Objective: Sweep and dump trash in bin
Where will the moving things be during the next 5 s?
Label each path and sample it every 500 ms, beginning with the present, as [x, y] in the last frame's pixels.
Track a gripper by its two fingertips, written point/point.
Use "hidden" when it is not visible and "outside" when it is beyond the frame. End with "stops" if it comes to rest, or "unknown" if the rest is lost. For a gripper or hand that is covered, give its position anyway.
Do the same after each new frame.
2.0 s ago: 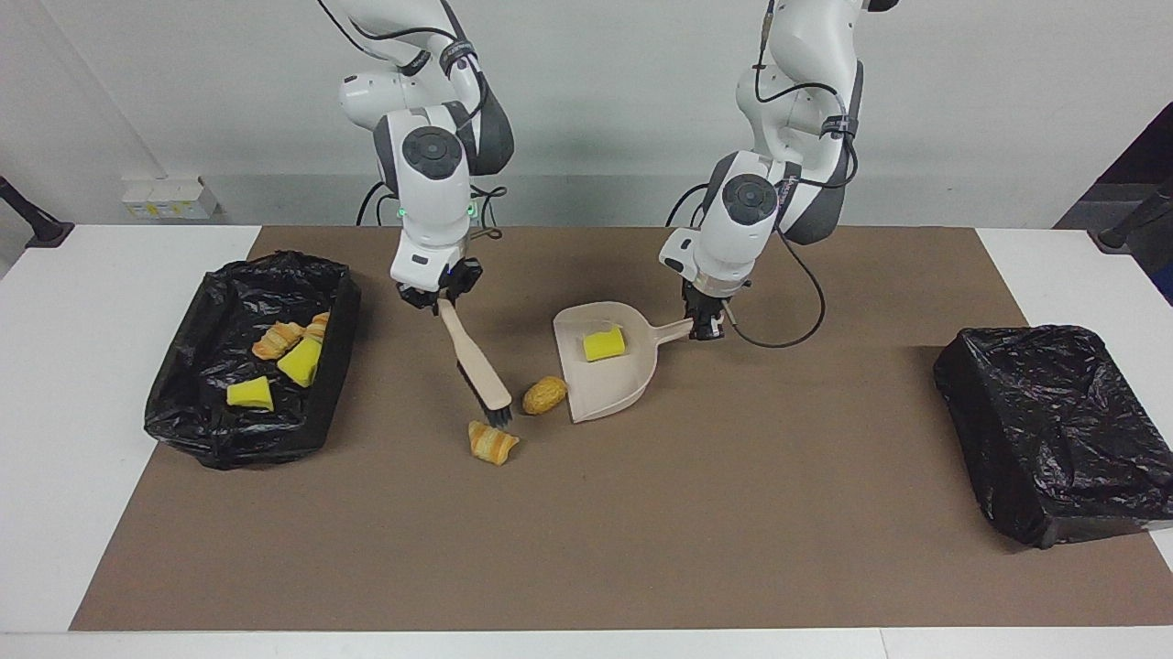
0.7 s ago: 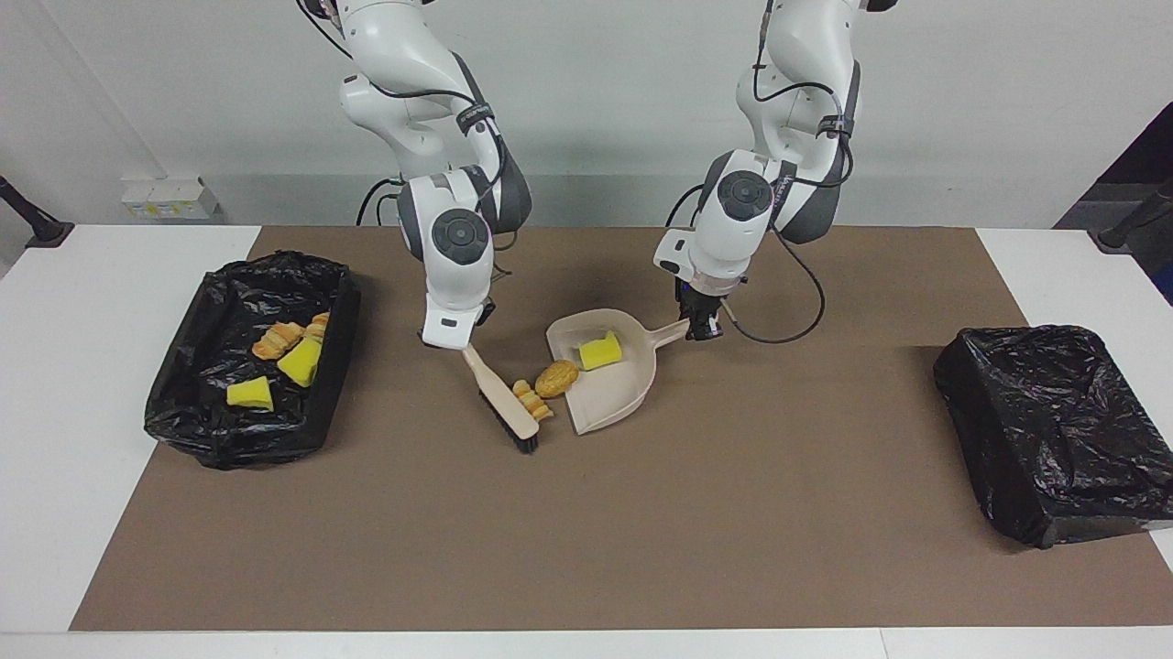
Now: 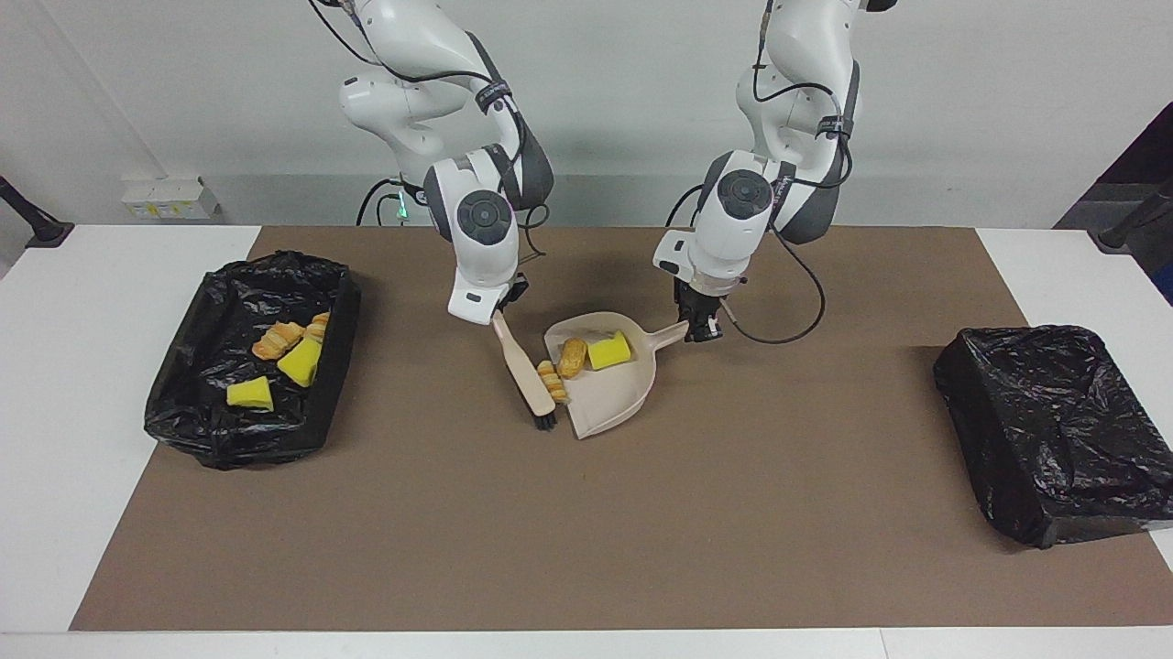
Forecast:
beige hand brush: [524, 370] [569, 354] [549, 338] [488, 335] [477, 335] [515, 329] [564, 319] [600, 308] [592, 306] stops
beige dustpan: [609, 370] [607, 372] [607, 372] [610, 370] [630, 365] [679, 357] [762, 367] [850, 378] [919, 382] [968, 366] [1001, 354]
yellow sponge piece: [609, 351] [624, 364] [622, 366] [626, 368] [646, 365] [697, 357] [779, 364] [866, 375] [939, 375] [986, 361] [1018, 350]
oval brown bread roll: [572, 357] [600, 341] [598, 344] [606, 342] [623, 337] [668, 326] [747, 334] [830, 345] [900, 347] [946, 333] [981, 322]
striped croissant: [552, 381] [598, 374] [592, 382] [594, 379] [611, 374] [661, 367] [745, 378] [835, 391] [905, 393] [949, 375] [980, 363]
robot's left gripper: [682, 327]/[689, 341] [682, 329]/[689, 342] [682, 331]/[689, 344] [691, 339]/[697, 353] [714, 344]/[720, 359] [766, 327]/[773, 343] [851, 328]/[861, 344] [942, 333]/[955, 350] [1018, 330]/[1032, 346] [1070, 320]/[1082, 337] [1109, 309]/[1120, 326]
robot's right gripper: [486, 316]/[499, 311] [539, 299]/[551, 295] [526, 282]/[539, 278] [470, 273]/[485, 270] [465, 274]/[480, 273] [509, 268]/[523, 267] [560, 259]/[573, 258] [599, 255]/[612, 255] [585, 257]/[598, 258] [583, 260]/[595, 260] [575, 263]/[605, 262]

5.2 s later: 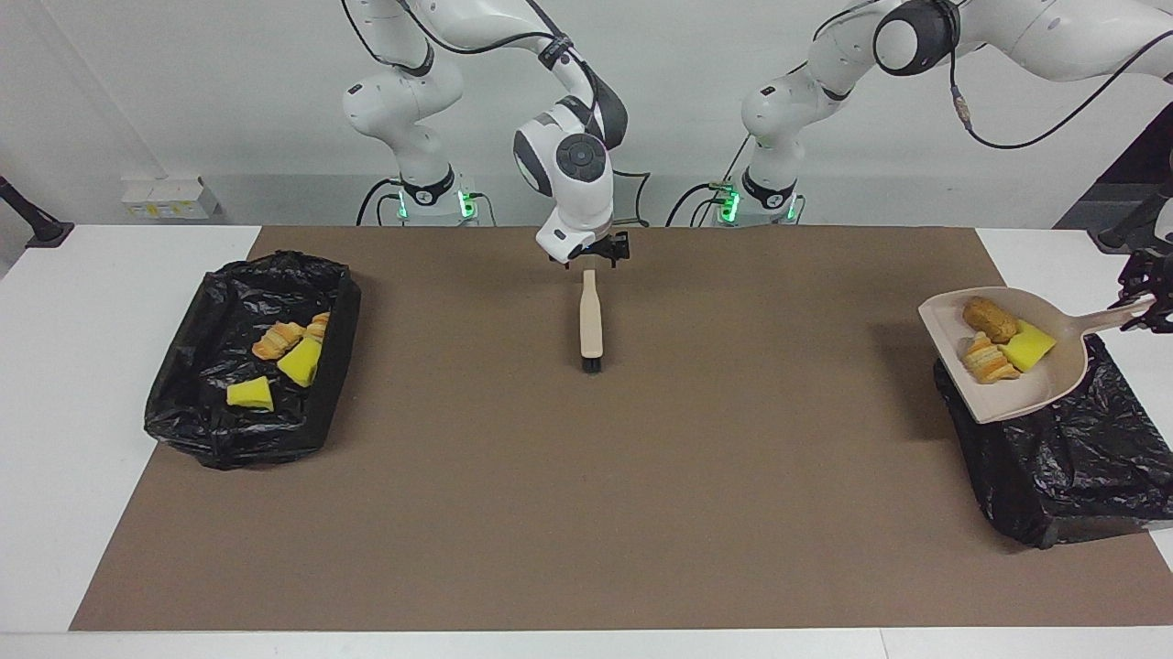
beige dustpan: [1012, 350] [1044, 353] [1086, 352] [1138, 349] [1162, 352] [1096, 361] [948, 361] [835, 348] [770, 349] [750, 381] [754, 422]
yellow sponge piece: [1028, 346] [1062, 348] [1092, 346] [1052, 384] [1041, 394] hidden [1041, 394] stops
oval brown bread roll: [992, 318] [1024, 322] [1026, 319] [997, 343] [990, 350] stops
striped croissant: [990, 359] [1020, 364] [1045, 361] [1009, 385] [999, 392] stops
robot's left gripper: [1117, 309]/[1128, 325] [1160, 308]/[1171, 325] outside outside outside outside [1050, 299]/[1063, 318] [926, 303]/[933, 320] [857, 322]/[863, 338] [833, 334]/[841, 349] [812, 345]/[828, 356]
robot's right gripper: [570, 267]/[611, 265] [502, 313]/[554, 312] [412, 339]/[472, 345] [365, 312]/[429, 322] [318, 251]/[385, 265] [291, 256]/[351, 264] [260, 261]/[327, 269] stops

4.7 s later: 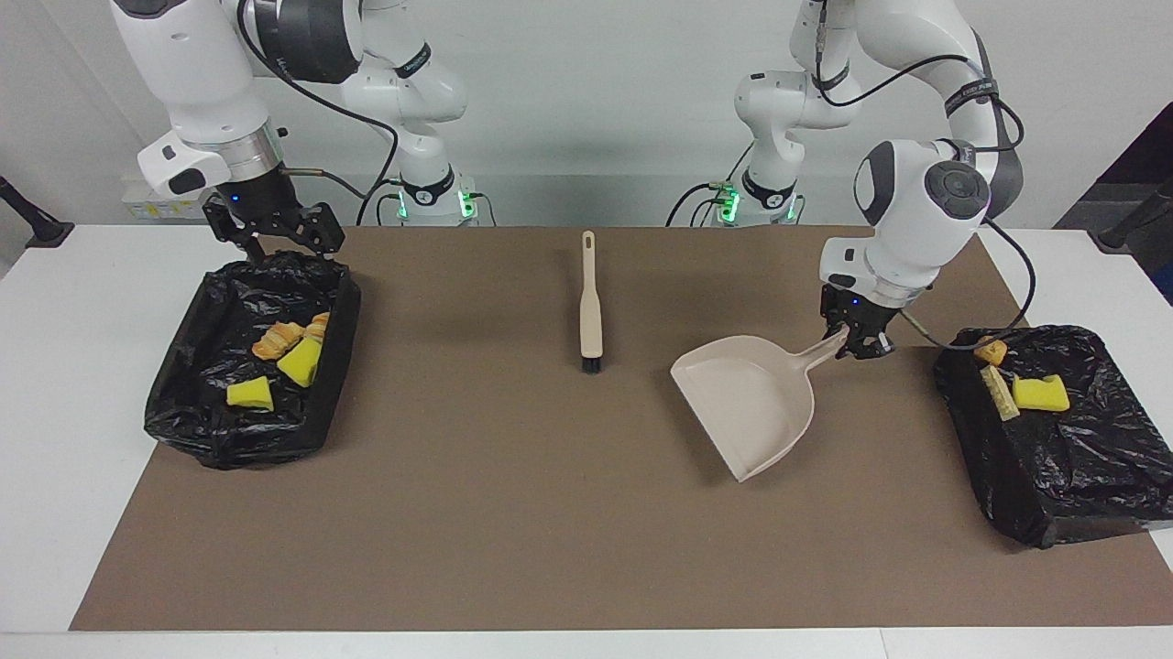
beige dustpan: [751, 401] [757, 438] [714, 471] [665, 491] [606, 488] [593, 486] stops
robot's left gripper: [830, 342]/[841, 356] [799, 347]/[816, 357] [742, 368]/[761, 373] [661, 395]/[680, 399] [610, 393]/[627, 397] [590, 396]/[607, 399] [618, 365]/[671, 368] [711, 373]/[764, 367] [861, 342]/[919, 346] [939, 297]/[1001, 303] [915, 247]/[981, 254]
robot's right gripper: [263, 262]/[327, 269] [254, 237]/[320, 242] [240, 230]/[307, 232] [240, 231]/[307, 233] [241, 231]/[308, 234] [241, 231]/[308, 234] [242, 231]/[308, 234] [240, 233]/[307, 236] stops

